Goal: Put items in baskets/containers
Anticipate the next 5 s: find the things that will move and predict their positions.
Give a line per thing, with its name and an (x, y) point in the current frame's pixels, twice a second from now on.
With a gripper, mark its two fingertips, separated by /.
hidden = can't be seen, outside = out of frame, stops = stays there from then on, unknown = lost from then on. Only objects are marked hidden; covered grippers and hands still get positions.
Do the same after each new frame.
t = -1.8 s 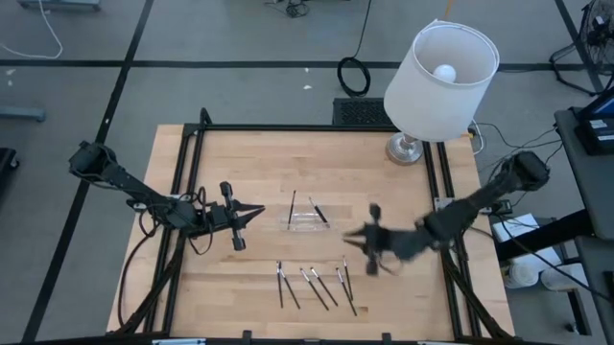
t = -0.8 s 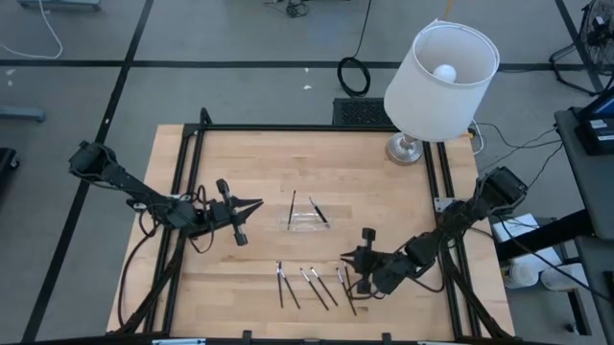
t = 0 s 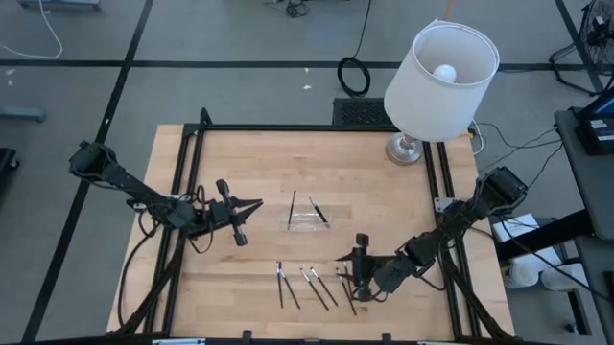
robot's right gripper: (335, 274)/(335, 262) (346, 302)/(346, 290) (360, 287)/(364, 277) (347, 277)/(352, 266) (340, 276)/(345, 265) (344, 274)/(349, 264) (354, 270)/(356, 263) (361, 274)/(360, 271) (360, 275)/(360, 273) (357, 282)/(357, 277) (354, 288)/(353, 282)

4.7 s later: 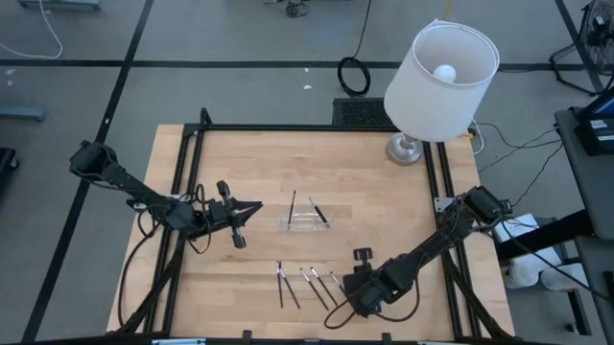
robot's right gripper: (353, 284)/(352, 280) (369, 310)/(368, 303) (380, 305)/(379, 296) (387, 312)/(386, 303) (382, 299)/(382, 290) (380, 294)/(380, 293) (380, 286)/(380, 286) (379, 290)/(379, 285) (376, 288)/(377, 282) (366, 281)/(367, 275) (362, 278)/(363, 272)

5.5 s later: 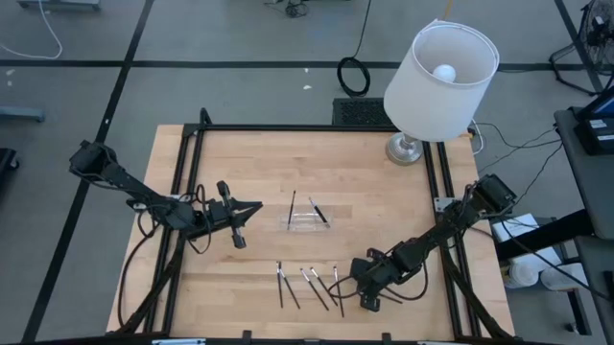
thin black brush: (380, 295) (380, 295) (380, 295) (381, 293) (382, 288) (384, 280) (362, 257) (331, 214) (323, 210) (319, 212) (327, 215)
robot's right gripper: (369, 276)/(370, 272) (369, 277)/(370, 272) (371, 276)/(371, 274) (371, 276)/(371, 276) (365, 276)/(365, 276) (361, 274)/(361, 273) (350, 256)/(350, 256) (328, 203)/(328, 203) (309, 197)/(309, 197) (314, 200)/(314, 200) (319, 201)/(320, 199)

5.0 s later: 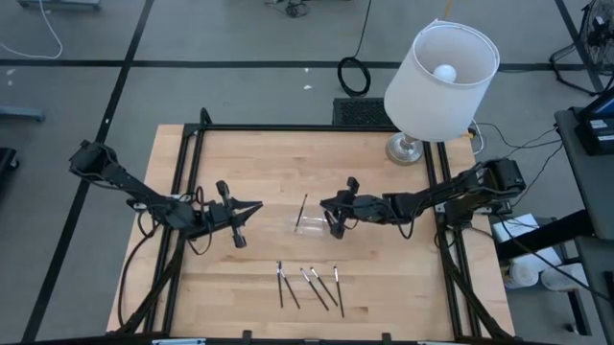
robot's left gripper: (262, 202)/(263, 204) (259, 198)/(260, 201) (261, 203)/(262, 206) (262, 203)/(262, 206) (266, 216)/(266, 219) (271, 235)/(270, 237) (292, 266)/(291, 269) (314, 284)/(314, 287) (309, 278)/(309, 280) (322, 263)/(321, 265) (298, 270)/(298, 273)
robot's right gripper: (319, 201)/(320, 200) (321, 211)/(324, 200) (347, 267)/(347, 266) (347, 274)/(347, 274) (343, 266)/(343, 266) (336, 245)/(336, 245) (338, 242)/(338, 242) (342, 247)/(342, 247) (344, 252)/(344, 252) (343, 256)/(343, 256) (352, 274)/(352, 274)

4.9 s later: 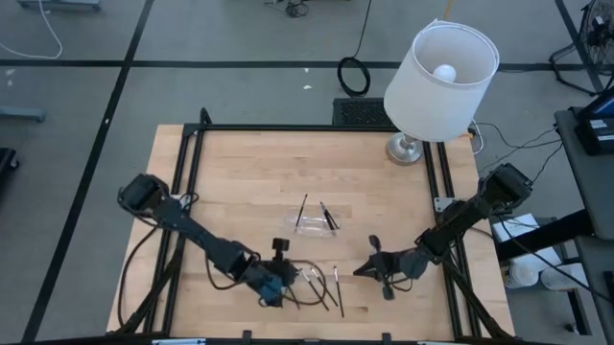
robot's left gripper: (299, 271)/(299, 274) (299, 257)/(299, 259) (292, 273)/(291, 275) (287, 265)/(285, 272) (291, 255)/(285, 265) (291, 261)/(283, 271) (294, 265)/(288, 276) (286, 271)/(281, 279) (286, 274)/(279, 282) (292, 274)/(285, 282) (292, 280)/(285, 287)
robot's right gripper: (353, 274)/(353, 274) (352, 273)/(352, 273) (362, 285)/(362, 285) (365, 291)/(365, 291) (362, 292)/(362, 292) (363, 292)/(363, 292) (362, 293)/(362, 293) (360, 288)/(360, 288) stops

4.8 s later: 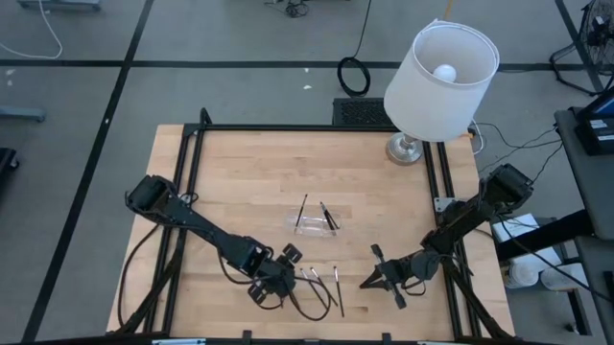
thin black brush: (290, 288) (290, 288) (290, 288) (290, 288) (290, 288) (291, 286) (292, 272) (305, 246) (302, 200) (296, 185) (297, 192)
thin black brush: (280, 285) (263, 284) (249, 284) (246, 284) (251, 284) (257, 284) (264, 284) (271, 285) (275, 286) (281, 287) (280, 287)
robot's left gripper: (294, 276)/(286, 284) (291, 275)/(284, 282) (288, 265)/(281, 272) (283, 263)/(275, 268) (281, 262)/(273, 266) (277, 265)/(274, 266) (276, 264)/(276, 264) (282, 235)/(282, 235) (285, 189)/(284, 189) (280, 175)/(280, 175) (274, 174)/(274, 174)

